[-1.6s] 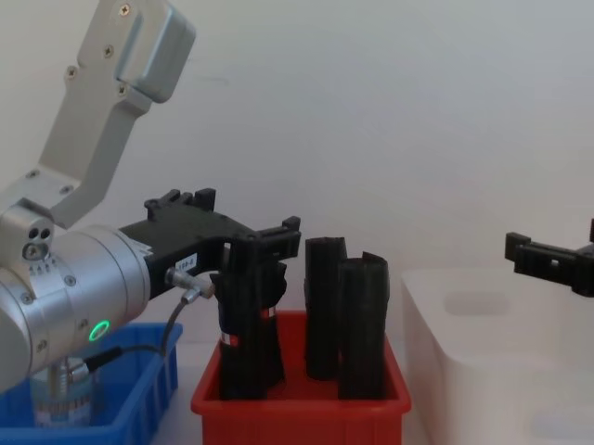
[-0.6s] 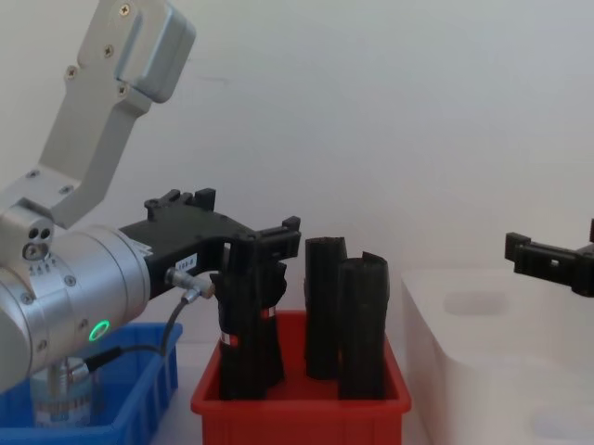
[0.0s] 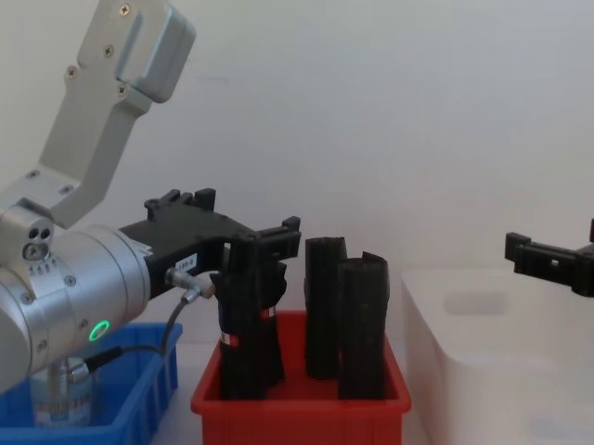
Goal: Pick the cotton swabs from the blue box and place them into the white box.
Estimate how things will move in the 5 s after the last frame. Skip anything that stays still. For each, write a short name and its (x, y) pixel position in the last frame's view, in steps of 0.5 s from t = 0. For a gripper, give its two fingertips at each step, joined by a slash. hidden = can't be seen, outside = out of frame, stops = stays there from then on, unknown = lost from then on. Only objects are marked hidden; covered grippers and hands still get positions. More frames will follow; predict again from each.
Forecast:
black garbage bag roll: (363, 329) (363, 329) (363, 329) (363, 329) (363, 329) (363, 329) (360, 329) (356, 329) (353, 329) stops
right gripper: (513, 246)/(592, 231) (508, 241)/(587, 226) (496, 236)/(571, 221) (458, 232)/(517, 217) (418, 235)/(463, 221) (377, 245)/(408, 231) (353, 262)/(380, 245) (334, 282)/(359, 259) (315, 302)/(337, 274) (312, 307)/(333, 280) (313, 308)/(333, 284)

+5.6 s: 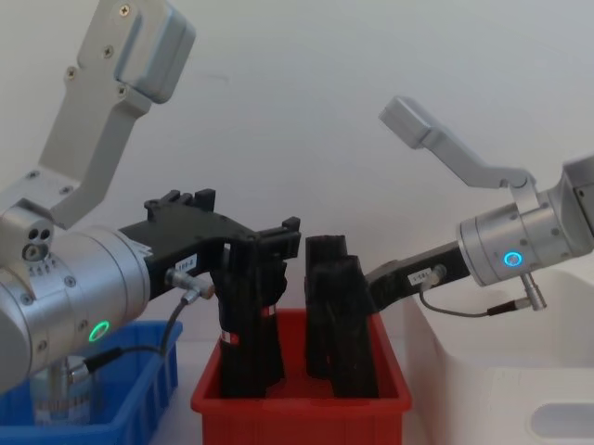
black garbage bag roll: (346, 330) (346, 330) (349, 324) (363, 274) (397, 191) (442, 168) (486, 188) (488, 325) stops
red plastic bin: (302, 389) (302, 389) (302, 389) (310, 389) (316, 388) stops
right gripper: (314, 309)/(332, 288) (315, 308)/(330, 290) (317, 299)/(331, 283) (331, 247)/(347, 231) (367, 162)/(386, 147) (412, 136)/(433, 123) (458, 153)/(479, 143) (455, 219)/(496, 210) (453, 245)/(501, 235) (453, 252)/(501, 242) (454, 255)/(501, 244)

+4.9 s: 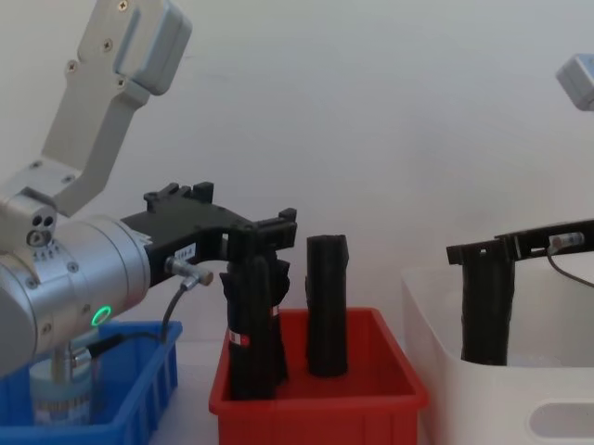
cotton swab jar with blue lid: (61, 396) (61, 396) (61, 396) (61, 396) (61, 396) (61, 396) (61, 396) (62, 396) (62, 396) (62, 396) (71, 384)
left gripper: (205, 191)/(290, 219) (188, 193)/(267, 219) (154, 208)/(227, 232) (88, 238)/(160, 260) (44, 284)/(116, 306) (41, 318)/(110, 341) (34, 348)/(100, 373) (39, 368)/(104, 395) (39, 375)/(103, 401) (44, 377)/(98, 400) (49, 361)/(107, 384)

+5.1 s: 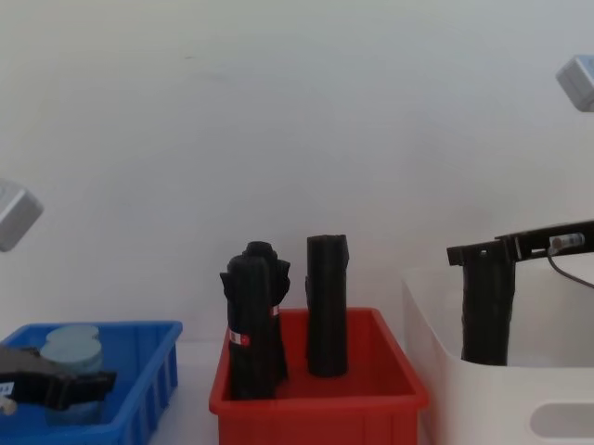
cotton swab jar with blue lid: (72, 382) (117, 324) (158, 250) (199, 177) (204, 143) (222, 146) (242, 164) (260, 168) (270, 150) (272, 142) (290, 145)
left gripper: (50, 358)/(109, 381) (91, 290)/(153, 315) (131, 213)/(198, 250) (171, 135)/(242, 184) (173, 97)/(253, 153) (189, 103)/(267, 146) (216, 132)/(275, 154) (240, 146)/(285, 152) (246, 133)/(292, 134) (246, 123)/(295, 125) (265, 125)/(314, 127)
right gripper: (454, 255)/(501, 244) (454, 255)/(501, 244) (416, 221)/(463, 203) (379, 186)/(424, 162) (340, 160)/(380, 129) (334, 191)/(370, 153) (326, 207)/(357, 160) (309, 205)/(335, 153) (332, 217)/(358, 165) (363, 228)/(394, 179) (346, 224)/(376, 175)

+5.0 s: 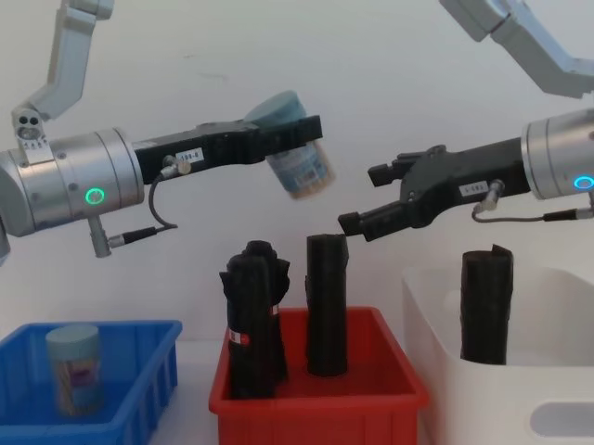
cotton swab jar with blue lid: (290, 145) (299, 155) (305, 164) (303, 169) (300, 171) (300, 171) (303, 170) (305, 169) (369, 161) (430, 162) (481, 192)
left gripper: (265, 125)/(314, 127) (275, 136)/(322, 137) (281, 145)/(328, 146) (278, 150)/(326, 151) (276, 153)/(324, 155) (276, 153)/(324, 156) stops
right gripper: (346, 224)/(376, 175) (333, 222)/(361, 171) (321, 219)/(348, 167) (310, 215)/(338, 163) (299, 209)/(329, 160) (297, 204)/(328, 160) (300, 202)/(330, 161) (303, 199)/(331, 161) (360, 192)/(395, 156) (416, 190)/(455, 159) (455, 200)/(503, 171)

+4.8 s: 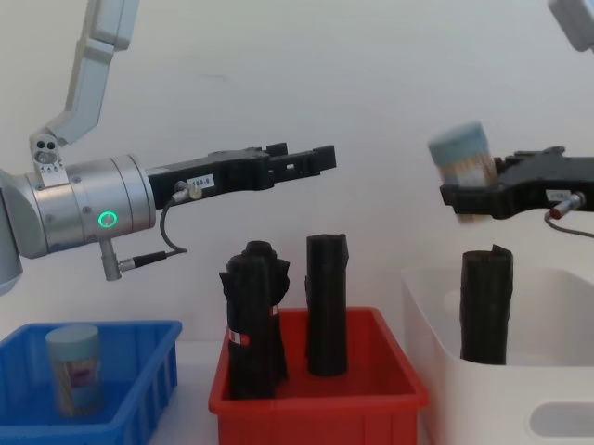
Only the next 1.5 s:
cotton swab jar with blue lid: (466, 172) (503, 221) stops
right gripper: (448, 195)/(489, 167) (466, 208)/(524, 176) (473, 211)/(526, 182) (475, 211)/(529, 183)

